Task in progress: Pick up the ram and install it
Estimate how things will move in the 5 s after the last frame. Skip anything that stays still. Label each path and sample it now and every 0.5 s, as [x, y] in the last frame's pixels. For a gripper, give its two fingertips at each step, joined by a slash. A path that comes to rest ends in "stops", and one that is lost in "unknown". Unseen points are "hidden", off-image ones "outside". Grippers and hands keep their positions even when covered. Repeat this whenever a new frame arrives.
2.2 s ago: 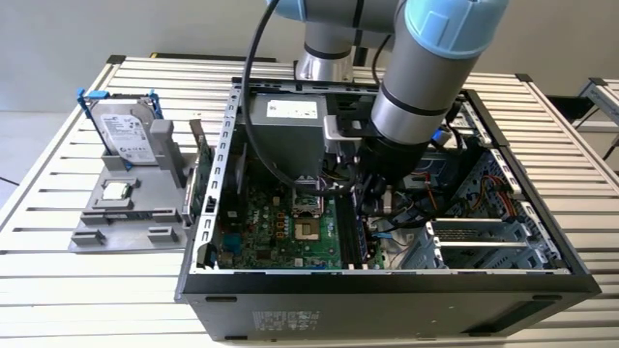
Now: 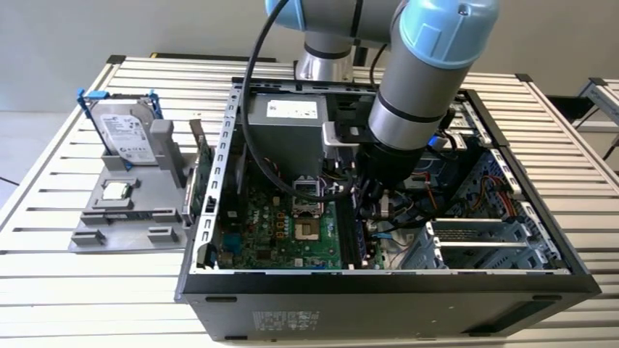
gripper: [361, 218]/[361, 218] [361, 218]/[361, 218] [361, 216]/[361, 216] [362, 213]/[362, 213] [363, 210]/[363, 210] [364, 208]/[364, 208] [365, 206]/[365, 206] [366, 203]/[366, 203] [367, 201]/[367, 201] stops

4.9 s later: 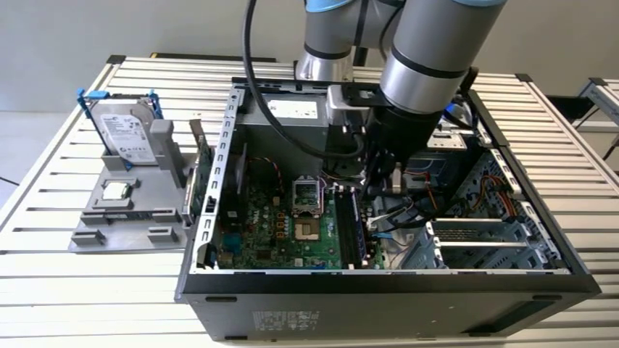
gripper: [368, 197]/[368, 197] [369, 194]/[369, 194] [370, 191]/[370, 191] [371, 188]/[371, 188] [372, 186]/[372, 186] [373, 183]/[373, 183] [374, 180]/[374, 180] [375, 178]/[375, 178] [376, 175]/[376, 175] stops

